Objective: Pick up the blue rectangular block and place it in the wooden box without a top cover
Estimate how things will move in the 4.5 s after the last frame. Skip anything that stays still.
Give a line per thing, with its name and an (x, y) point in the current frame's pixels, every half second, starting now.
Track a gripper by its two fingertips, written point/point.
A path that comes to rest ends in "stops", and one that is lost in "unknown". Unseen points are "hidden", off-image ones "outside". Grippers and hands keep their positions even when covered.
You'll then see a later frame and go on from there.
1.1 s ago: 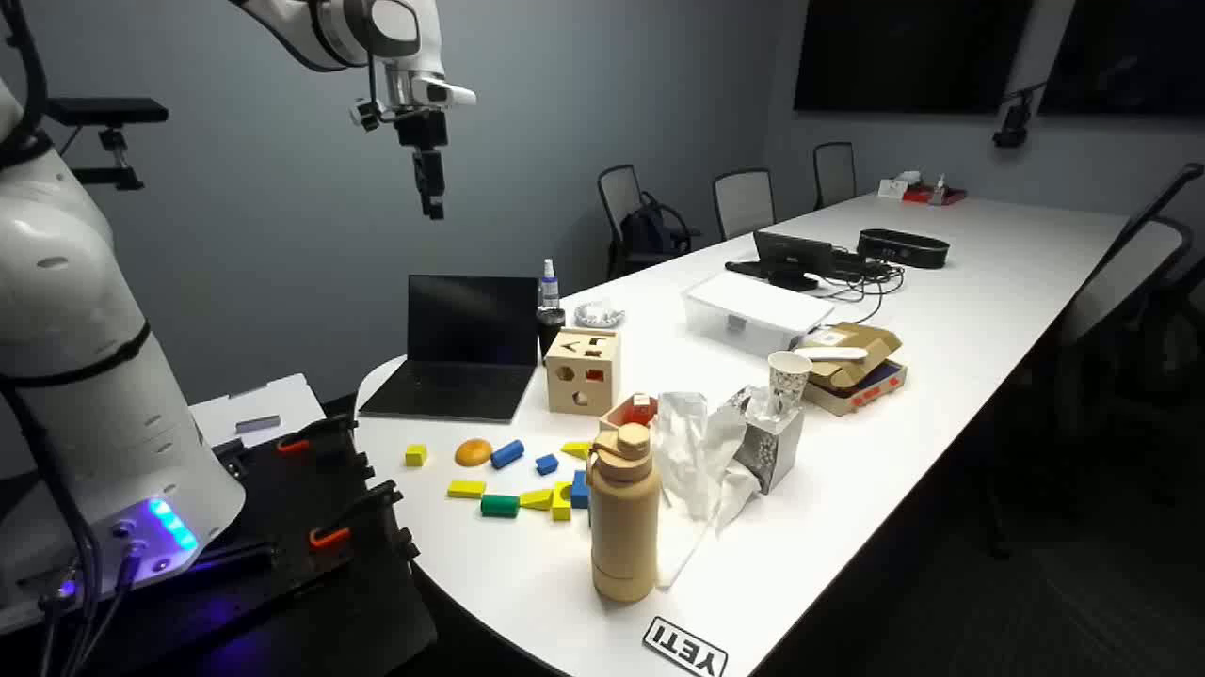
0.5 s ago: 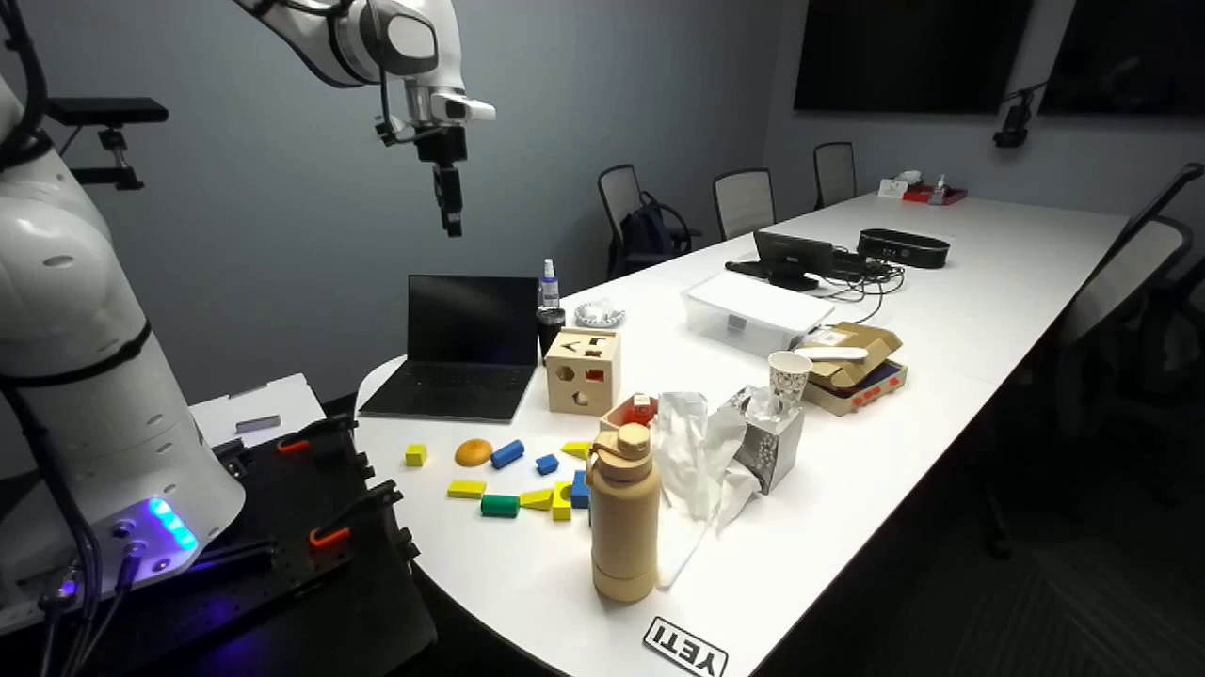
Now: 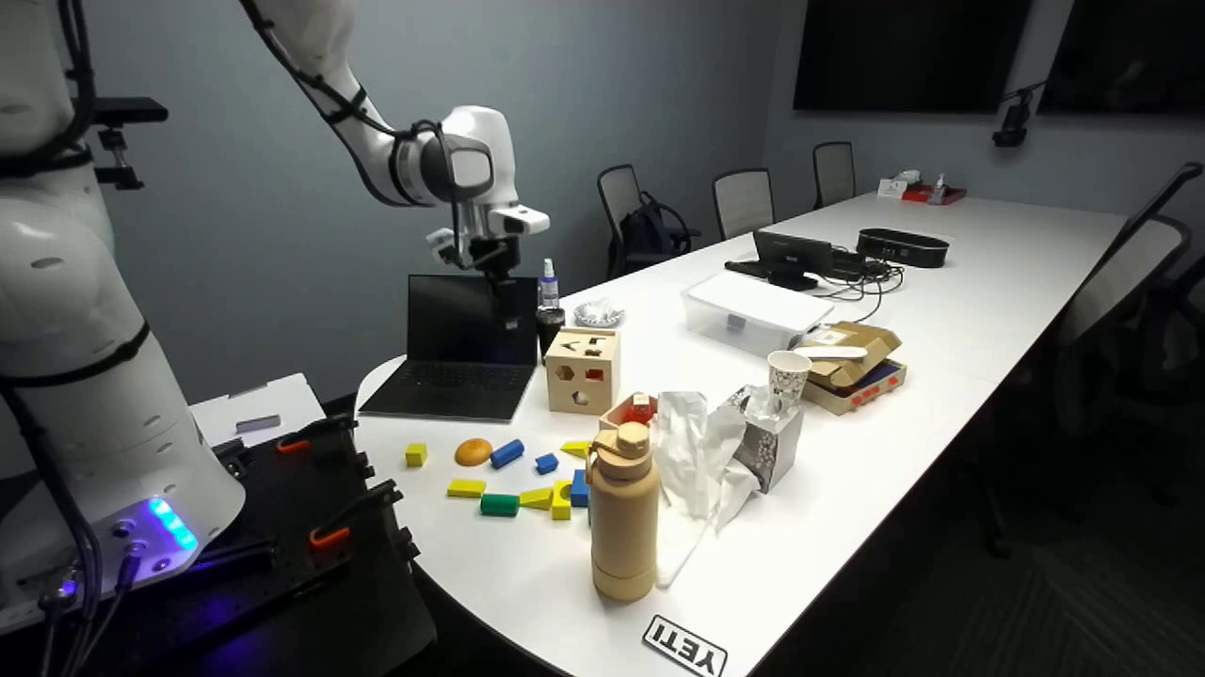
blue rectangular block: (506, 453) (506, 453) (506, 453) (506, 453) (512, 448) (560, 409) (612, 387) hidden hidden hidden
gripper: (512, 338)/(501, 323) (512, 417)/(494, 396) (507, 452)/(490, 428) (511, 460)/(500, 443) (514, 456)/(509, 446) (565, 417)/(561, 407) (622, 394)/(618, 385) (638, 392)/(634, 383) (640, 405)/(636, 394) (642, 402)/(633, 378)

